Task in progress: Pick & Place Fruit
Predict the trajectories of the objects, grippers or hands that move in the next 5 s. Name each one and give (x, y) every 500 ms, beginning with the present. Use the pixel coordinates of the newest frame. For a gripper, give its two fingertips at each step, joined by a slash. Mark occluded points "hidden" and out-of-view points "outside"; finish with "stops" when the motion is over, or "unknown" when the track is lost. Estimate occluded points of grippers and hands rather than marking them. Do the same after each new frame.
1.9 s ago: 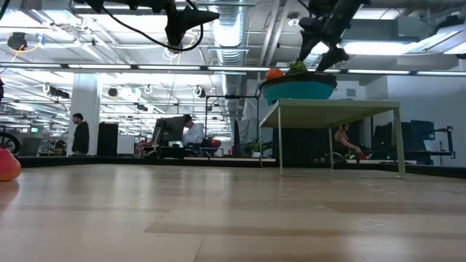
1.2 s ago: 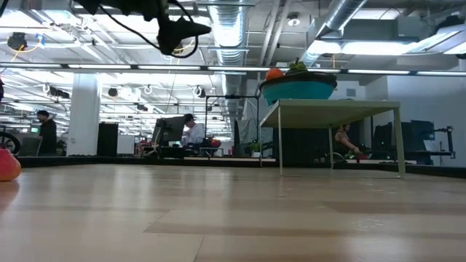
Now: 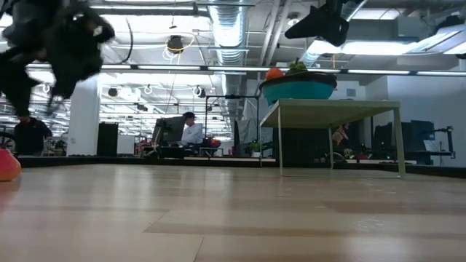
red and yellow pear: (4, 166) (4, 166) (4, 166) (84, 164) (164, 163) (244, 161) (245, 170) (245, 170) (255, 170) (265, 171) (271, 171)
robot's left gripper: (26, 114)/(66, 95) outside/(37, 151) outside/(17, 167) (126, 148)/(138, 140) (235, 159)/(247, 149) (236, 167)/(251, 156) (232, 161)/(255, 141) (193, 74)/(204, 53) (137, 79)/(145, 61) stops
robot's right gripper: outside/(286, 35) outside/(286, 33) outside/(298, 12) outside outside/(408, 18) (415, 12)/(406, 51) (372, 70)/(361, 97) (255, 119)/(268, 136) (231, 176)/(247, 171) (239, 180)/(245, 179) (246, 105)/(246, 106)

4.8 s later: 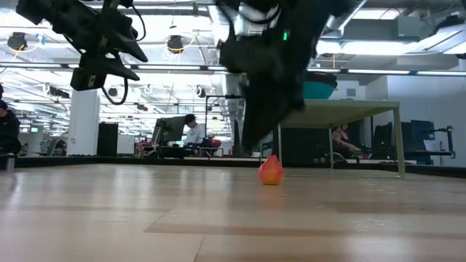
red and yellow pear: (271, 171) (271, 171) (242, 171) (124, 174) (120, 174) (119, 174) (123, 173) (172, 99) (260, 5) (317, 39) (317, 73)
robot's left gripper: (139, 79)/(146, 63) (140, 78)/(147, 62) (141, 77)/(148, 61) (142, 76)/(148, 59) (126, 63)/(130, 43) (112, 54)/(113, 31) (109, 53)/(111, 29) (109, 53)/(111, 29) (114, 49)/(114, 25) (123, 39)/(120, 14) (123, 38)/(120, 12)
robot's right gripper: (244, 153)/(246, 153) (259, 73)/(259, 74) (282, 152)/(276, 155) (243, 148)/(245, 153) (181, 93)/(178, 112) (145, 152)/(135, 152) (118, 192)/(111, 185) (150, 164)/(149, 167) outside/(253, 9) (315, 47)/(317, 50) (316, 76)/(314, 72)

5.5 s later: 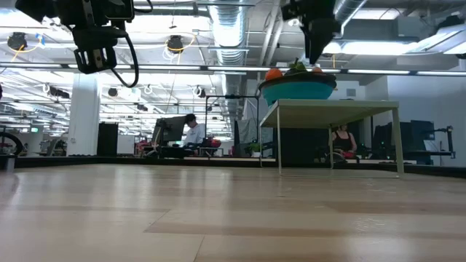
orange: hidden hidden hidden hidden hidden hidden hidden (35, 168) (122, 162) (209, 155) (259, 158)
robot's left gripper: (125, 35)/(122, 9) (128, 31)/(124, 5) (139, 6)/outside outside outside (2, 150)/outside (8, 171)/outside outside (159, 140)/(152, 135) (260, 152)/(262, 146) (245, 172)/(246, 168)
robot's right gripper: (311, 66)/(307, 59) (302, 16)/(310, 19) outside outside outside/(268, 9) outside/(268, 3) outside outside outside (433, 4)/(428, 23) (411, 83)/(411, 93)

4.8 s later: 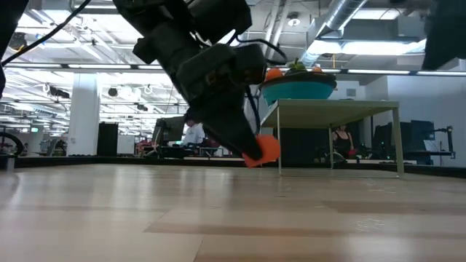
orange: (261, 151) (258, 169) (258, 172) (258, 172) (258, 172) (262, 146) (279, 24) (304, 36) (303, 67) stops
robot's left gripper: (256, 161)/(258, 156) (244, 173)/(245, 168) (199, 109)/(194, 91) (140, 92)/(140, 74) (121, 99)/(123, 83) (123, 97)/(125, 81) (126, 94)/(128, 78) (132, 92)/(134, 77) (134, 90)/(136, 75) (135, 88)/(137, 73) (140, 84)/(142, 69)
robot's right gripper: (431, 52)/(429, 66) (375, 108)/(377, 116) (278, 117)/(276, 125) (244, 163)/(237, 162) (255, 175)/(246, 172) (253, 150)/(251, 152) outside (300, 32)/(309, 38) (293, 64)/(305, 69) (303, 34)/(316, 44) outside

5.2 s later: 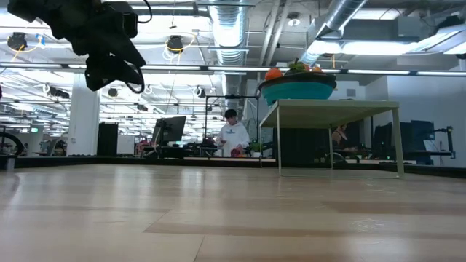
robot's left gripper: (142, 82)/(144, 66) (146, 79)/(148, 64) (148, 76)/(150, 60) (149, 76)/(151, 60) (156, 73)/(160, 60) (158, 59)/(161, 44) (132, 3)/outside (123, 34)/(115, 24) (123, 65)/(115, 57) stops
robot's right gripper: outside outside (386, 0)/(377, 10) (375, 33)/(368, 40) (371, 64)/(364, 70) stops

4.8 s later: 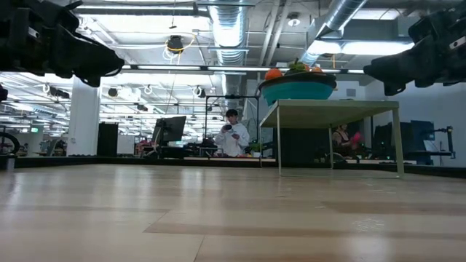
robot's left gripper: (124, 64)/(115, 57) (124, 63)/(115, 55) (120, 63)/(115, 58) (118, 61)/(118, 61) (119, 56)/(119, 56) (119, 55)/(119, 55) stops
robot's right gripper: (371, 65)/(364, 70) (371, 65)/(364, 70) (371, 65)/(364, 70) (371, 65)/(364, 70) (371, 65)/(364, 70) (371, 65)/(364, 70) (375, 60)/(374, 61) (380, 57)/(380, 57) stops

